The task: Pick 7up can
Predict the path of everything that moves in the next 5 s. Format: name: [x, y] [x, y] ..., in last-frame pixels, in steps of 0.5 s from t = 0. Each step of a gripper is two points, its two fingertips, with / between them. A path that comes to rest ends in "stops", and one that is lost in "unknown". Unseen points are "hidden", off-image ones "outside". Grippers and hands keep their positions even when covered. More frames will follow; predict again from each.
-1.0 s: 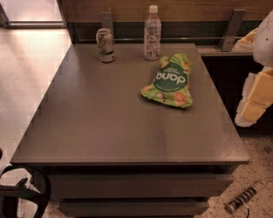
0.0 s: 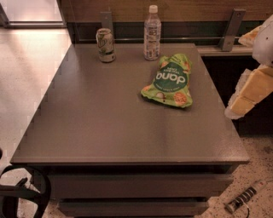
robot gripper: [229, 114]/[240, 41] [208, 107]/[237, 44] [192, 88]/[230, 37] [179, 70]/[221, 26] [169, 59]/[209, 18] [153, 63]/[189, 25] [138, 66]/[172, 32] [129, 61]/[164, 29] [116, 60]/[148, 28] [108, 59]/[138, 29] [101, 55]/[131, 29]

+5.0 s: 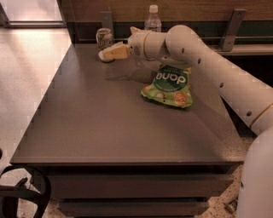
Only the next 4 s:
7up can: [106, 46] [106, 46] [106, 46] [106, 45] [105, 45] [104, 45] [103, 45] [103, 42] [108, 34]
robot gripper: [101, 55]/[131, 29] [98, 53]/[127, 27] [97, 52]/[125, 27] [95, 50]/[118, 30] [95, 47]/[107, 36] [94, 47]/[105, 36] [93, 47]/[104, 37] [94, 43]/[104, 33] [97, 36]/[109, 26]

